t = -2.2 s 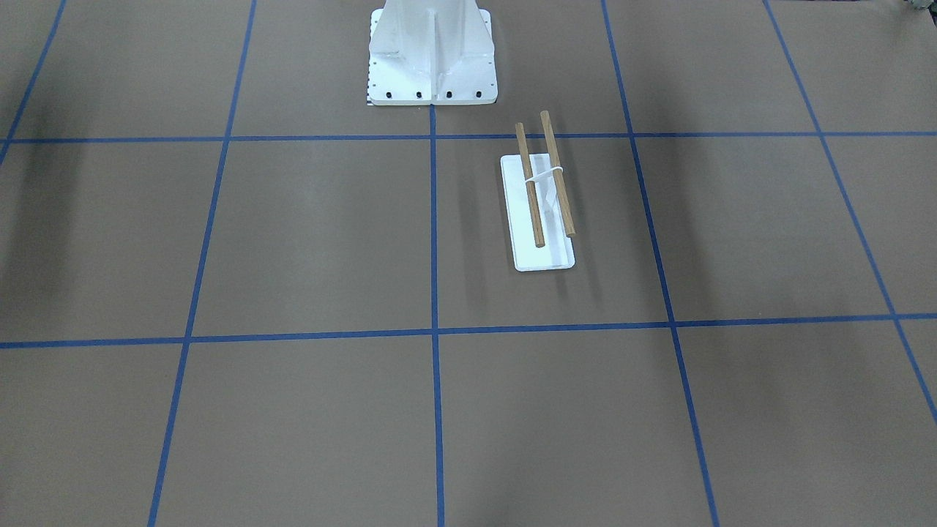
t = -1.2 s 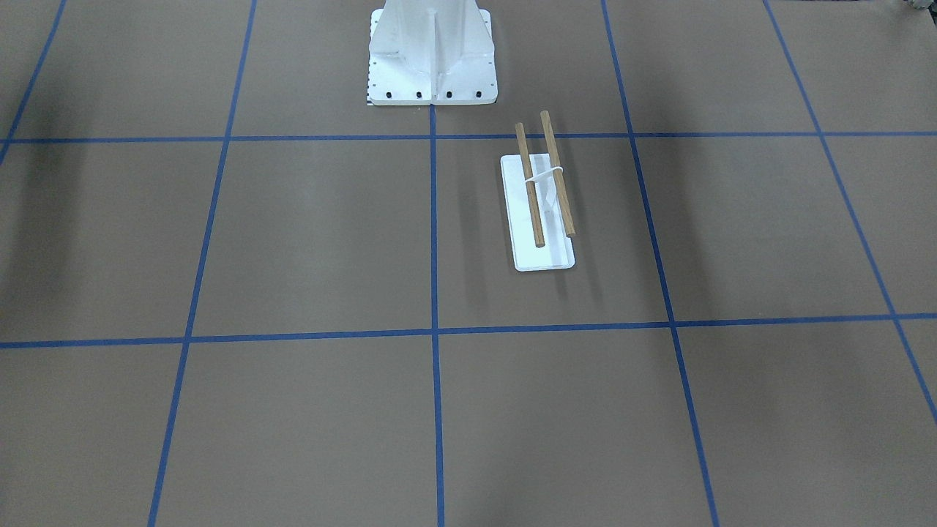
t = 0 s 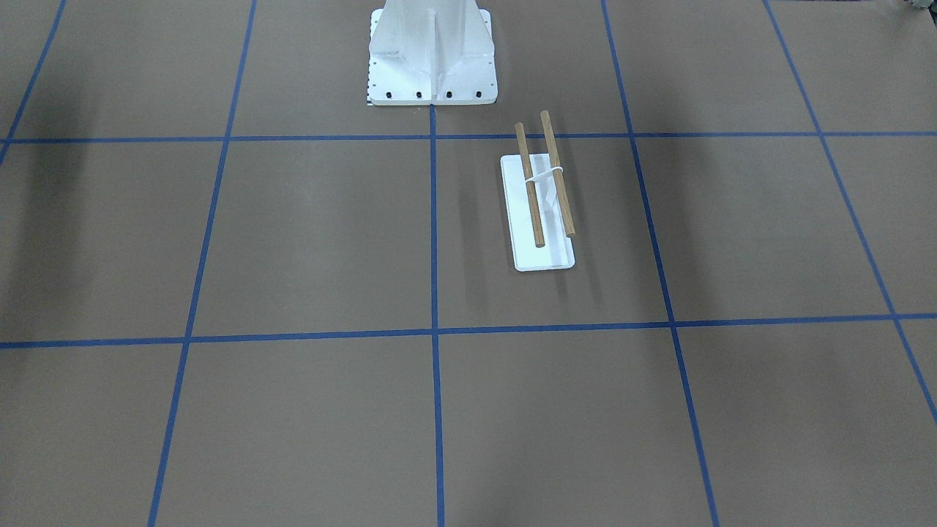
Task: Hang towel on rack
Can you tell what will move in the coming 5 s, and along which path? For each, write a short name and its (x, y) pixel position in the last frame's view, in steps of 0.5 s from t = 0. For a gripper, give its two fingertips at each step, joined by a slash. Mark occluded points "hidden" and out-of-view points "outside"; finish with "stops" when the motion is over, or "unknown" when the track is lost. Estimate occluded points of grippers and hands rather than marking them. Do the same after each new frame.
blue towel: hidden hidden hidden hidden hidden hidden hidden hidden hidden (193, 239) (258, 227)
robot's left gripper: outside outside outside outside outside outside outside outside outside outside/(898, 212) (804, 236)/(764, 232)
robot's right gripper: outside outside outside outside outside outside outside outside outside (88, 194)/(87, 195) (263, 173)/(262, 174)

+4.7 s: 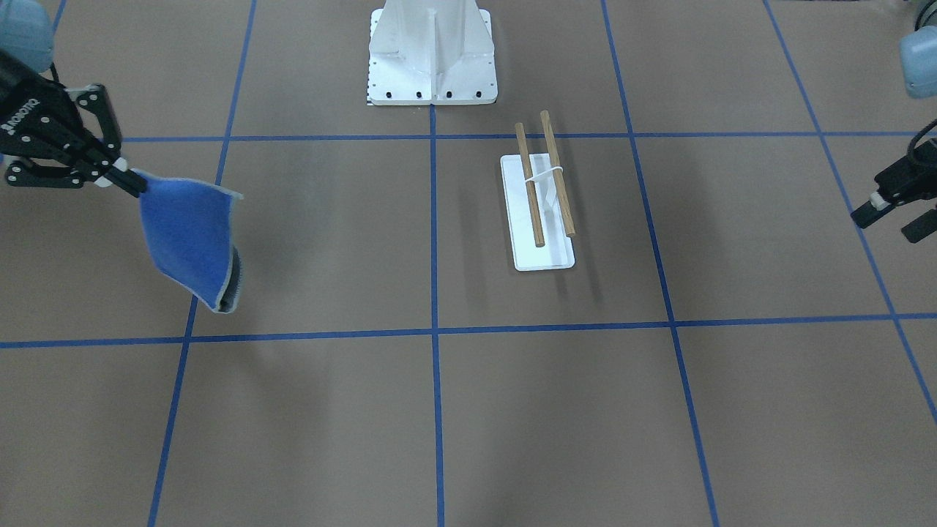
blue towel: (193, 239) (292, 221) (387, 204) (427, 185) (468, 167) (506, 150) (504, 157) (504, 161) (519, 148) (534, 136) (541, 134)
robot's left gripper: (903, 237)/(857, 223) (742, 230)/(702, 231) (650, 209)/(612, 223) (588, 198)/(549, 213) (549, 190)/(512, 206) (532, 181)/(495, 197) (513, 183)/(494, 190) (506, 191)/(504, 192) (507, 189)/(506, 190) (518, 167)/(517, 167) (528, 153)/(527, 153)
robot's right gripper: (148, 190)/(147, 191) (311, 163)/(310, 164) (416, 134)/(415, 135) (472, 108)/(471, 108) (499, 90)/(499, 91) (510, 83)/(509, 84) (503, 89)/(502, 90) (490, 82)/(488, 84) (459, 52)/(420, 84) (399, 85)/(338, 113) (317, 172)/(252, 190)

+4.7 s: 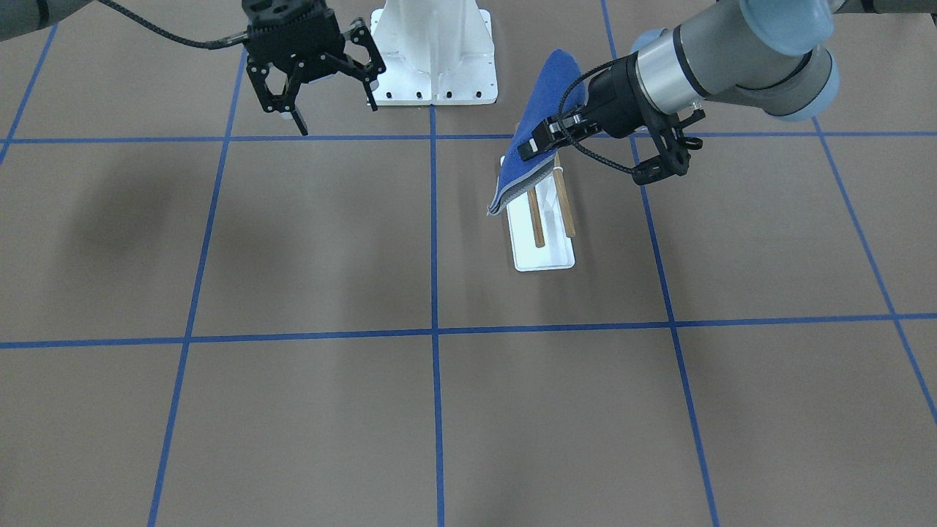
blue towel: (539, 132) (543, 136) (546, 141) (545, 168) (544, 191) (542, 193) stops
robot's left gripper: (521, 157)/(520, 157) (534, 155)/(533, 155) (534, 158)/(532, 158) (551, 186)/(548, 185) (560, 198)/(540, 196) (567, 209)/(525, 205) (609, 248)/(567, 244) (757, 293)/(704, 287) outside/(880, 273) outside outside
robot's right gripper: (370, 112)/(307, 135) (288, 200)/(220, 218) (204, 250)/(131, 275) (150, 283)/(74, 311) (112, 297)/(33, 328) (104, 297)/(25, 329) (26, 308)/outside outside outside outside outside

